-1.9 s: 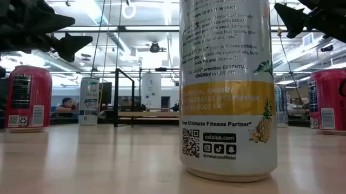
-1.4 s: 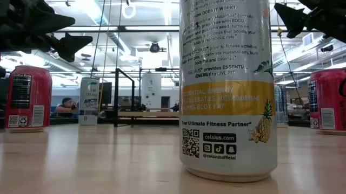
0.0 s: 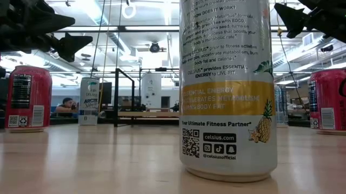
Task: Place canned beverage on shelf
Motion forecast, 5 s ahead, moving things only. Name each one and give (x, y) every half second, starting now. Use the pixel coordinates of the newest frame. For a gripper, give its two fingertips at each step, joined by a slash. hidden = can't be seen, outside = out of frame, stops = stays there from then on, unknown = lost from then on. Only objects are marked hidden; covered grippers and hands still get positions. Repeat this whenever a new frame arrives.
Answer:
robot's left gripper: (91, 40)/(74, 23) (91, 40)/(74, 23) (91, 40)/(74, 23) (91, 40)/(74, 23) (90, 30)/(73, 14) (90, 28)/(73, 14) (91, 26)/(77, 11) (93, 30)/(85, 17) (90, 28)/(88, 14) (85, 18)/(83, 3) (85, 18)/(84, 3)
robot's right gripper: outside/(274, 7) outside/(274, 7) outside/(274, 7) outside/(274, 7) outside/(274, 7) outside/(275, 5) outside/(273, 11) (267, 18)/(272, 29) (265, 47)/(277, 50) (264, 40)/(278, 42) (274, 10)/(288, 11)

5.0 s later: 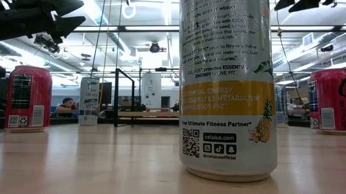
robot's left gripper: (85, 18)/(84, 3) (84, 17)/(83, 2) (82, 13)/outside stops
robot's right gripper: (274, 10)/(288, 11) (280, 36)/(294, 43) (273, 55)/(290, 59) (267, 69)/(285, 71) (266, 80)/(283, 80) (252, 77)/(267, 80) (248, 75)/(262, 80) (264, 82)/(282, 82) (268, 88)/(287, 88) (266, 91)/(282, 91) (267, 90)/(278, 91)

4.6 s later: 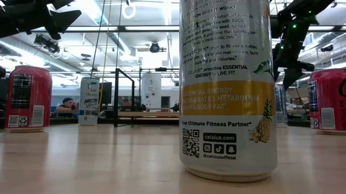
robot's left gripper: (81, 11)/outside (81, 11)/outside (83, 14)/outside (83, 15)/outside (84, 17)/(82, 1) (85, 18)/(84, 3) stops
robot's right gripper: (267, 91)/(281, 91) (265, 86)/(275, 87) (249, 43)/(258, 47) (227, 26)/(234, 31) (214, 51)/(218, 55) (215, 69)/(217, 73) (213, 65)/(210, 70) (215, 68)/(209, 70) (223, 68)/(213, 70) (224, 76)/(216, 79) (220, 76)/(213, 79)

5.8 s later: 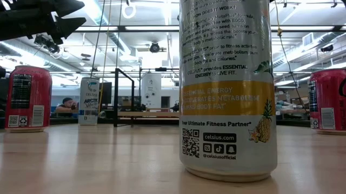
robot's right gripper: (217, 72)/(212, 76) (212, 70)/(217, 77) (207, 72)/(216, 77) (209, 75)/(217, 79) (214, 76)/(217, 79) (220, 78)/(218, 80) (223, 79)/(217, 79) (226, 79)/(220, 78) (226, 72)/(221, 74) (224, 78)/(220, 81) (222, 78)/(219, 81)

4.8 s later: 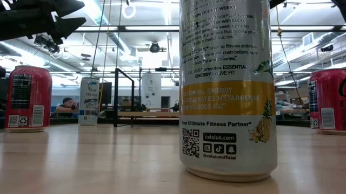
robot's right gripper: (223, 77)/(219, 80) (218, 77)/(215, 79) (219, 67)/(218, 67) (214, 65)/(221, 70) (218, 72)/(227, 75) (218, 75)/(227, 78) (218, 77)/(227, 80) (219, 78)/(225, 81) (219, 78)/(222, 80) (217, 76)/(218, 78) (216, 80)/(217, 82)

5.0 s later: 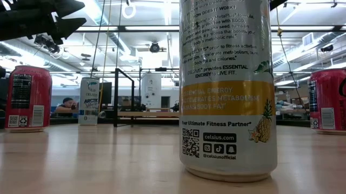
robot's left gripper: (86, 19)/(85, 5) (86, 19)/(84, 5) (86, 19)/(85, 5) (86, 19)/(85, 5) (85, 19)/(84, 4) (85, 18)/(84, 4) (85, 17)/(84, 5) (83, 15)/(83, 1) (87, 22)/(86, 9) (89, 25)/(88, 12) (89, 27)/(88, 14)
robot's right gripper: (216, 80)/(217, 82) (215, 79)/(217, 81) (215, 80)/(217, 83) (213, 74)/(215, 76) (222, 37)/(223, 45) (232, 10)/(227, 27) outside/(216, 6) outside/(207, 8) outside/(203, 18) outside outside

